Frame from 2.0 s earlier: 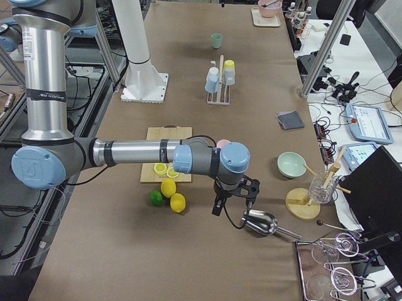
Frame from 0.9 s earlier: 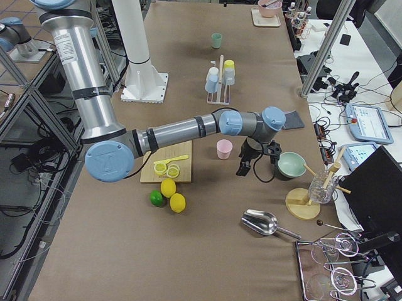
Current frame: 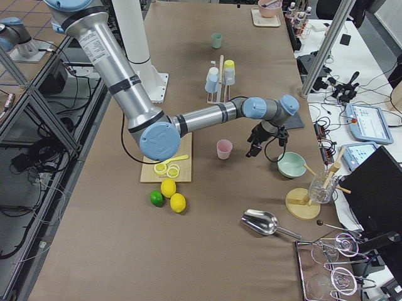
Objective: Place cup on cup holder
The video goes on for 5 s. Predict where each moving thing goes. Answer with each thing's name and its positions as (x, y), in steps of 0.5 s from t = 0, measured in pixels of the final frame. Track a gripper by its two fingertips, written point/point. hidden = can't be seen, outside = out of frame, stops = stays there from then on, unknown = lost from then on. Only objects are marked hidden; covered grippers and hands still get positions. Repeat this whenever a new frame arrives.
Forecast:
pink cup: (224, 149) (224, 149) (224, 149) (224, 149) (224, 149) (224, 149) (226, 147) (232, 140) (237, 133) (241, 129) hidden
green cup: (217, 41) (217, 41) (217, 41) (217, 41) (217, 41) (217, 41) (217, 40) (219, 37) (220, 33) (229, 27) (247, 16)
robot's left gripper: (244, 2)/(244, 8) (251, 6)/(253, 12) (243, 20)/(245, 27) (236, 29)/(238, 37) (228, 36)/(230, 44) (223, 38)/(223, 46) (218, 38)/(218, 46) (214, 39)/(213, 48) (212, 41)/(212, 47) (226, 31)/(228, 36) (247, 22)/(250, 25)
robot's right gripper: (249, 142)/(249, 156) (240, 144)/(240, 158) (236, 144)/(236, 158) (233, 143)/(233, 157) (230, 144)/(230, 158) (226, 145)/(226, 158) (223, 146)/(223, 158) (225, 145)/(225, 155) (235, 135)/(236, 147) (242, 118)/(244, 131) (249, 102)/(252, 115)

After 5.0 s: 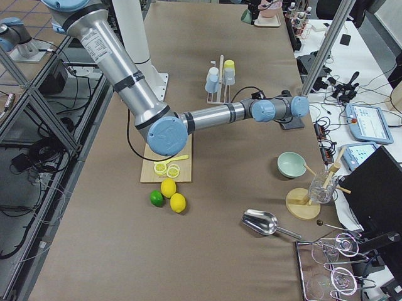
pink cup: hidden hidden hidden (249, 84) (243, 83) (242, 79) (240, 75) (238, 72) (234, 70) (232, 72) (230, 78)
green cup: (247, 16) (250, 17) (253, 17) (252, 20) (233, 33) (225, 42) (216, 50) (214, 53) (214, 54) (213, 57) (213, 62)
robot's left gripper: (247, 22)/(250, 25) (264, 17)/(268, 19) (271, 9)/(273, 9) (261, 18)/(261, 18) (245, 30)/(243, 30) (229, 43)/(227, 44) (222, 49)/(220, 51) (222, 52)/(219, 54) (222, 53)/(220, 56) (223, 50)/(220, 53) (228, 42)/(226, 46)
robot's right gripper: (249, 102)/(252, 115) (248, 89)/(254, 98) (246, 85)/(257, 89) (242, 85)/(254, 84) (236, 85)/(249, 81) (233, 79)/(245, 75) (233, 77)/(245, 72) (234, 71)/(245, 66) (229, 69)/(240, 64) (226, 68)/(236, 64) (224, 68)/(234, 64)

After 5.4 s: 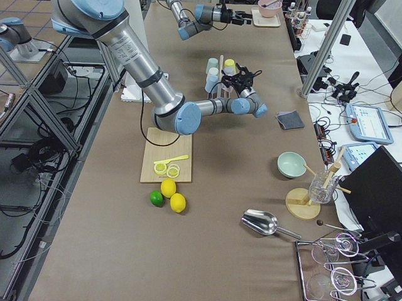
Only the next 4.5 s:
robot's left gripper: (251, 19)/(250, 25) (266, 11)/(267, 20) (263, 19)/(264, 28) (252, 20)/(253, 28) (243, 10)/(241, 17) (229, 1)/(227, 7) outside/(221, 5) (223, 1)/(222, 5) stops
robot's right gripper: (222, 70)/(235, 64) (229, 69)/(243, 64) (244, 67)/(256, 70) (253, 73)/(252, 85) (240, 87)/(233, 101) (215, 105)/(208, 121) (207, 131)/(205, 149) (210, 162)/(209, 181) (213, 183)/(211, 203) (215, 190)/(209, 210)

